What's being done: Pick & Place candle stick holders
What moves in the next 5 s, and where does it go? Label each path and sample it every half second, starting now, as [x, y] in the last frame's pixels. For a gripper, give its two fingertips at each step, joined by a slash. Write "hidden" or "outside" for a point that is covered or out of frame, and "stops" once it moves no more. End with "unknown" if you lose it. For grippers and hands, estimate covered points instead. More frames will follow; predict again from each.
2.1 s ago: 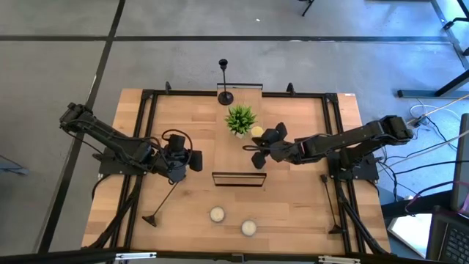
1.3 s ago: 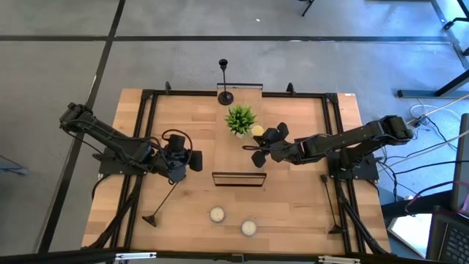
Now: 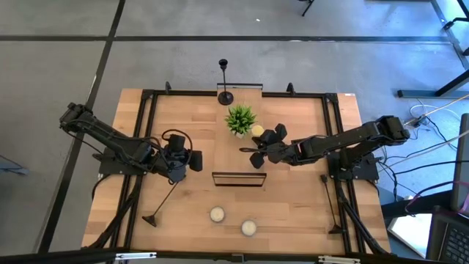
robot's right gripper: [252, 138]/[253, 138] [253, 138]/[253, 138] [253, 137]/[253, 137] [253, 136]/[253, 136] [253, 136]/[253, 136] [254, 137]/[255, 137] [255, 136]/[256, 136] [263, 138]/[263, 138] [266, 141]/[266, 141] [265, 138]/[265, 138] [262, 140]/[262, 139]

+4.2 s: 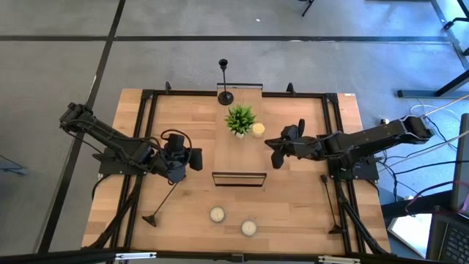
robot's right gripper: [265, 142]/[265, 142] [262, 140]/[262, 140] [262, 138]/[262, 138] [262, 137]/[262, 137] [262, 135]/[262, 135] [262, 134]/[262, 134] [262, 134]/[262, 134] [259, 137]/[259, 137] stops

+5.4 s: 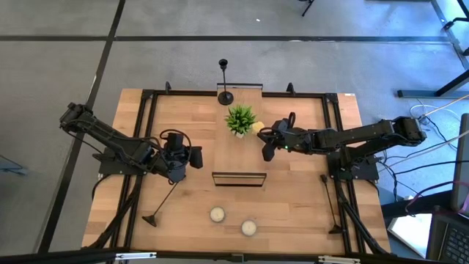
robot's left gripper: [201, 148]/[202, 148] [201, 147]/[202, 147] [200, 151]/[201, 152] [197, 182]/[197, 183] [177, 202]/[178, 203] [166, 202]/[169, 209] [162, 197]/[166, 204] [162, 196]/[166, 203] [162, 195]/[167, 201] [164, 194]/[169, 200] [163, 199]/[167, 204]
robot's right gripper: [257, 135]/[257, 135] [253, 148]/[253, 148] [252, 147]/[252, 147] [262, 178]/[262, 178] [262, 202]/[262, 201] [253, 211]/[254, 204] [250, 205]/[252, 198] [249, 204]/[251, 197] [248, 203]/[250, 196] stops

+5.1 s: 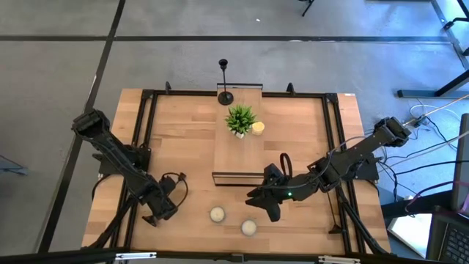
black candlestick holder: [163, 201] [170, 189] [175, 153] [174, 117] [189, 108] [203, 112] [213, 115] stops
robot's left gripper: [162, 200]/[165, 204] [170, 197]/[170, 198] [180, 150]/[181, 150] [177, 113]/[178, 114] [200, 114]/[200, 114] [210, 114]/[210, 114] [218, 117]/[218, 118] [215, 116]/[215, 117] [218, 119]/[218, 120] [221, 116]/[221, 117] [221, 117]/[221, 118]
robot's right gripper: [246, 203]/[247, 196] [246, 202]/[247, 195] [244, 201]/[246, 194] [244, 199]/[245, 192] [243, 200]/[244, 192] [245, 188]/[246, 179] [270, 154]/[270, 144] [268, 150]/[269, 140] [267, 144]/[267, 135] stops

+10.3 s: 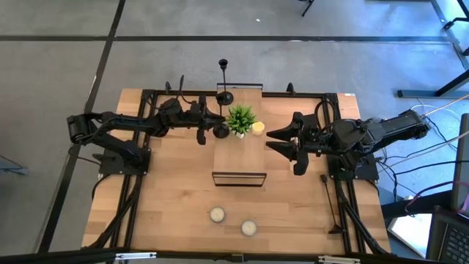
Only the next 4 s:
robot's left gripper: [226, 119]/[226, 120] [226, 120]/[226, 121] [225, 119]/[225, 123] [222, 120]/[222, 124] [218, 121]/[217, 125] [209, 128]/[210, 131] [208, 129]/[208, 129] [212, 129]/[212, 129] [212, 131]/[212, 131]

